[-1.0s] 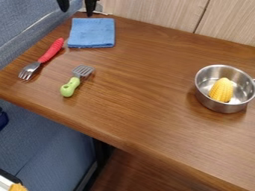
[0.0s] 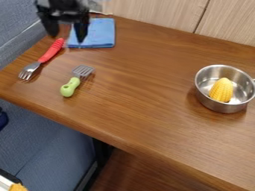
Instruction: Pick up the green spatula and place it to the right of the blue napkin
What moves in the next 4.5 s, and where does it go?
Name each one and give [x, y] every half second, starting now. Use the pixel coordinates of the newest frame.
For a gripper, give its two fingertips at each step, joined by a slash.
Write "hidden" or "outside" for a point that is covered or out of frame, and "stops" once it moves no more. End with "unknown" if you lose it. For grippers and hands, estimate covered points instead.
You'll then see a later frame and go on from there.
green spatula with grey head: [77, 81] [77, 81] [77, 81] [77, 78] [78, 63] [111, 39] [132, 39] [141, 45] [143, 46] [143, 46]
black robot gripper: [53, 36]/[80, 42] [59, 54]/[80, 59] [64, 72]/[80, 77] [69, 83]/[81, 87] [70, 68]/[82, 72] [104, 43]/[115, 47] [126, 44]/[137, 47] [134, 50]/[147, 53] [133, 53]/[152, 57] [129, 47]/[153, 52]

